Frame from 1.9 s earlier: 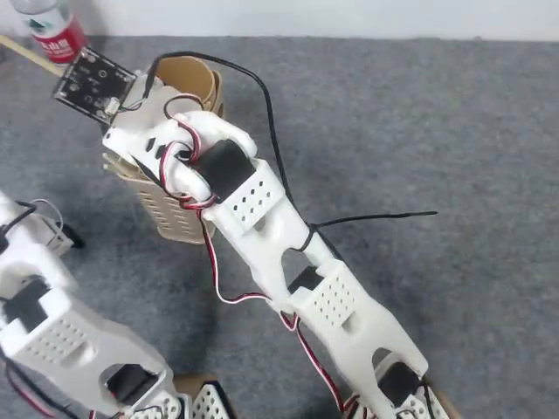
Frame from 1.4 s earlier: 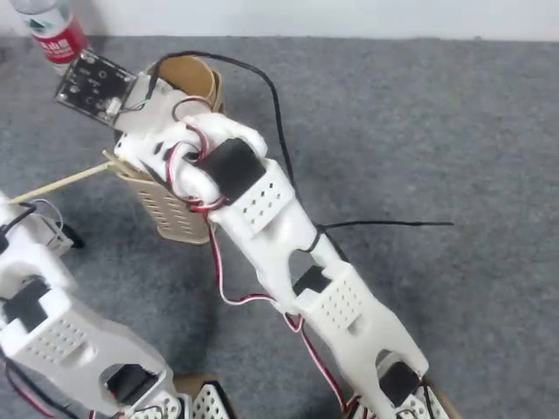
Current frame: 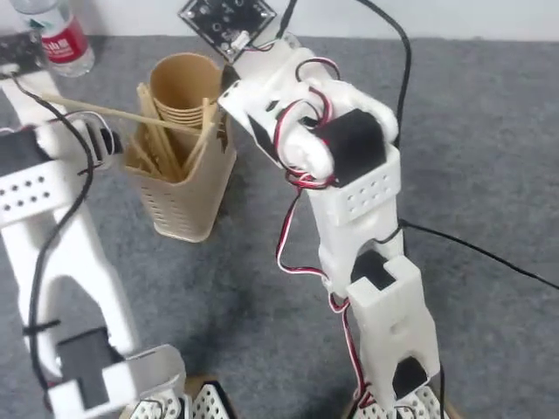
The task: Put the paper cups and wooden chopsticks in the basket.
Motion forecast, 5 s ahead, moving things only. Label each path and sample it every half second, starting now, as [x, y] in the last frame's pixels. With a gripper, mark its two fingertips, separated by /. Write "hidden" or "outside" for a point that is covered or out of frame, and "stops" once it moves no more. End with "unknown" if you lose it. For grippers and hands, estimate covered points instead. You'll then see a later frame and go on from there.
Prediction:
wooden chopstick: [124, 114] [188, 133] [188, 133] [188, 133] [188, 133] [188, 133] [188, 133] [188, 133] [188, 133] [187, 130] [179, 123]
beige plastic basket: [178, 159] [178, 159] [178, 159] [178, 159] [178, 159] [178, 159] [178, 159] [178, 159] [178, 159] [175, 156] [157, 147]
stack of brown paper cups: [185, 97] [180, 98] [180, 98] [180, 98] [180, 97] [179, 97] [179, 97] [180, 97] [180, 98] [175, 96] [146, 90]
bundle of wooden chopsticks: [168, 142] [166, 142] [166, 142] [166, 142] [166, 142] [166, 142] [166, 142] [166, 142] [166, 142] [162, 140] [142, 135]
left gripper: [119, 145]/[103, 154] [145, 107]/[129, 113] [39, 131]/[22, 140] outside outside outside [177, 85]/[166, 94] [174, 77]/[154, 96] [170, 77]/[144, 100] [159, 98]/[137, 106] [125, 102]/[112, 106]
right gripper: [222, 87]/[229, 66] [232, 94]/[238, 63] [293, 65]/[303, 37] [285, 133]/[301, 115] [318, 118]/[337, 101] [351, 102]/[372, 87] [384, 87]/[407, 73] [392, 91]/[414, 78] [397, 95]/[418, 83] [393, 100]/[415, 87] [380, 104]/[402, 92]

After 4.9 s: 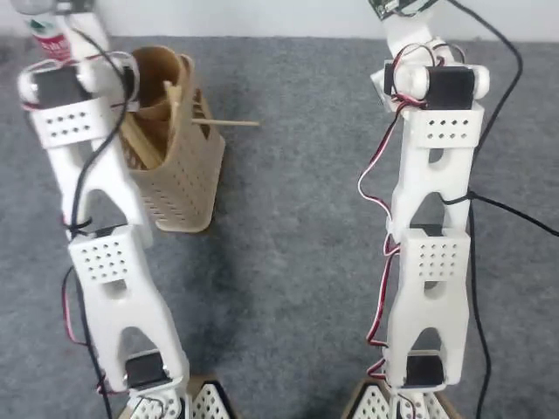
wooden chopstick: [183, 120] [170, 131] [172, 137] [172, 135] [180, 141] [183, 143] [187, 145] [190, 147] [190, 147] [190, 147] [194, 149]
beige plastic basket: [162, 147] [138, 149] [114, 154] [77, 162] [63, 169] stops
stack of brown paper cups: [153, 89] [123, 92] [105, 97] [60, 106] [35, 113] stops
bundle of wooden chopsticks: [147, 133] [126, 142] [114, 148] [74, 156] [47, 160] [45, 160] stops
left gripper: [133, 101]/[119, 105] [102, 105]/[89, 109] [86, 111]/[73, 114] [38, 122]/[26, 126] [15, 130]/[3, 134] [9, 135]/[2, 141] [4, 140]/[1, 147] [43, 136]/[32, 144] [213, 115]/[162, 115] [208, 159]/[162, 143] [209, 178]/[168, 157]
right gripper: [393, 100]/[415, 87] [330, 125]/[350, 112] [273, 152]/[290, 136] [238, 162]/[252, 142] [228, 171]/[239, 148] [221, 143]/[234, 119] [215, 115]/[228, 90] [244, 88]/[257, 61] [396, 79]/[411, 55] [455, 118]/[480, 109] [452, 128]/[476, 119]

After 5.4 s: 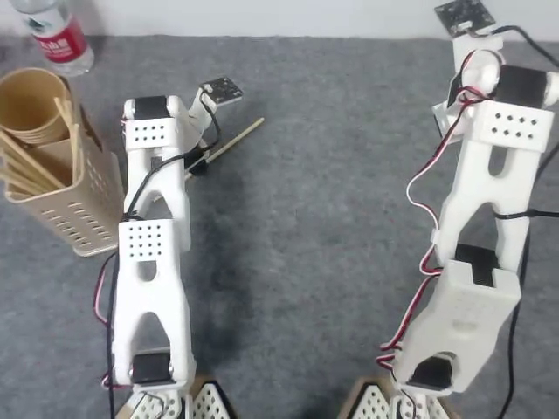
wooden chopstick: [208, 160] [197, 132] hidden [82, 83] [33, 117] [28, 151] [31, 162] [31, 160] [31, 160] [33, 160] [42, 160]
left gripper: [201, 172]/[190, 162] [194, 142]/[185, 134] [159, 21]/[147, 21] [88, 75]/[75, 77] [30, 102]/[20, 107] [9, 120]/[4, 131] [22, 132]/[6, 151] [50, 138]/[15, 161] outside outside [44, 171]/[17, 182]
right gripper: [451, 128]/[474, 120] [451, 128]/[474, 120] [448, 128]/[472, 120] [448, 128]/[472, 120] [440, 128]/[464, 119] [424, 127]/[447, 117] [412, 128]/[434, 117] [402, 131]/[424, 119] [402, 135]/[423, 122] [399, 137]/[421, 125] [390, 138]/[412, 125]

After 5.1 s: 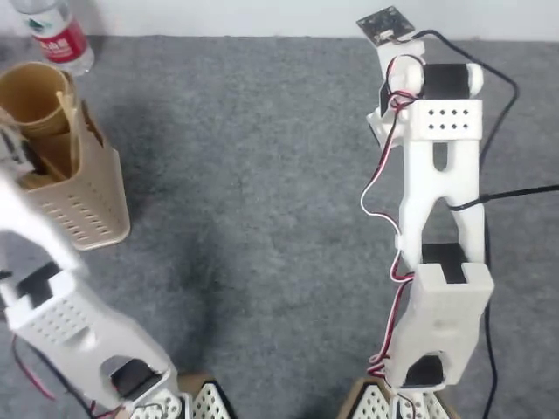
wooden chopstick: [44, 161] [64, 150] [91, 148] [101, 154] [88, 145] [73, 138] [57, 132] [41, 126] hidden hidden hidden
beige plastic basket: [64, 163] [75, 155] [101, 148] [113, 141] [100, 140] [89, 138] [81, 134] [74, 131] [71, 131] stops
stack of brown paper cups: [34, 103] [54, 95] [104, 91] [126, 98] [103, 88] [85, 80] [71, 75] [58, 69] [54, 69] stops
bundle of wooden chopsticks: [48, 153] [71, 142] [99, 147] [112, 151] [96, 142] [80, 133] [65, 124] [50, 116] hidden hidden hidden
left gripper: [44, 171]/[17, 182] [53, 156]/[36, 165] [75, 143]/[60, 144] [86, 139]/[72, 134] [72, 134]/[58, 132] [60, 120]/[44, 125] [52, 94]/[32, 110] [44, 68]/[20, 95] [67, 67]/[36, 90] [98, 71]/[60, 89] [123, 78]/[79, 88]
right gripper: [389, 138]/[410, 125] [389, 138]/[410, 125] [383, 137]/[404, 124] [339, 131]/[360, 117] [238, 129]/[255, 109] [182, 132]/[198, 110] [196, 144]/[211, 124] [209, 156]/[224, 137] [264, 147]/[281, 130] [329, 132]/[348, 117] [380, 121]/[401, 108]

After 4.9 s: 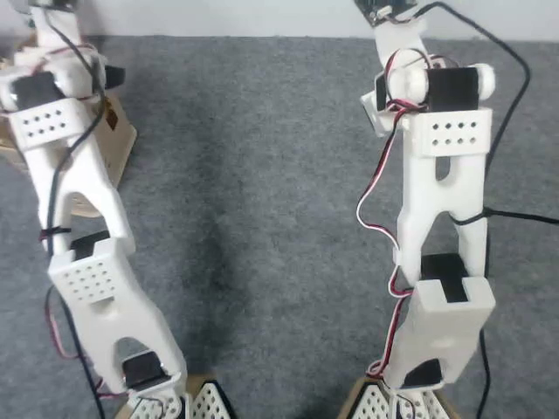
wooden chopstick: hidden hidden hidden hidden hidden hidden hidden hidden [15, 103] [18, 108] [24, 115]
beige plastic basket: [68, 132] [71, 134] [74, 136] [79, 143] [72, 150] [70, 140] [68, 132] [67, 125] [66, 120] [68, 118] [72, 118]
stack of brown paper cups: [51, 70] [56, 71] [61, 73] [68, 81] [68, 93] [87, 101] [77, 88] [67, 75] [59, 65] [60, 62] [67, 65]
bundle of wooden chopsticks: hidden hidden hidden hidden hidden [51, 110] [43, 108] [36, 106] [25, 102] [23, 105] [30, 112]
left gripper: [123, 75]/[79, 87] [121, 88]/[82, 92] [120, 101]/[84, 96] [118, 120]/[92, 107] [98, 141]/[86, 127] [94, 154]/[90, 136] [97, 139]/[88, 122] [100, 124]/[86, 109] [101, 106]/[86, 95] [105, 98]/[90, 89] [112, 98]/[96, 89]
right gripper: [381, 120]/[402, 107] [377, 123]/[398, 110] [374, 126]/[394, 112] [372, 127]/[393, 113] [367, 124]/[388, 111] [360, 127]/[381, 113] [357, 128]/[378, 114] [353, 129]/[374, 115] [355, 129]/[376, 114] [355, 131]/[376, 116] [351, 134]/[372, 120]

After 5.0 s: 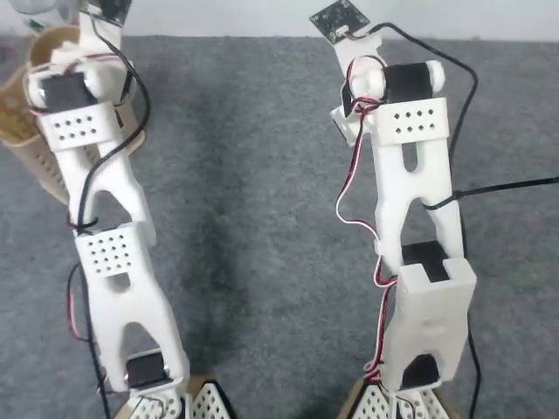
wooden chopstick: [24, 115] [40, 119] [70, 122] hidden hidden [51, 106] [42, 111] [55, 111] [67, 112] [98, 110] [116, 125]
beige plastic basket: [72, 118] [83, 121] [101, 125] [82, 121] [78, 122] [78, 122] [78, 122] [78, 123] [78, 124] [88, 121] [98, 118]
stack of brown paper cups: [67, 65] [89, 66] [121, 69] [85, 63] [64, 58] [63, 58] [62, 58] [68, 58] [73, 58] [101, 56] [126, 66]
bundle of wooden chopsticks: [30, 112] [46, 117] [73, 121] [59, 119] hidden [56, 103] [51, 105] [62, 107] [73, 110] [104, 108] [119, 126]
left gripper: [112, 98]/[96, 89] [131, 97]/[115, 89] [162, 94]/[147, 89] [128, 85]/[106, 82] [97, 50]/[61, 63] [52, 26]/[22, 56] [13, 94]/[0, 118] [34, 105]/[17, 118] [55, 116]/[33, 118] [74, 113]/[57, 112] [84, 117]/[69, 113]
right gripper: [351, 134]/[372, 120] [351, 134]/[372, 120] [351, 134]/[372, 120] [355, 134]/[376, 120] [355, 134]/[376, 120] [355, 135]/[376, 120] [355, 135]/[376, 120] [324, 147]/[343, 131] [293, 158]/[310, 142] [286, 159]/[303, 142] [283, 151]/[300, 134]

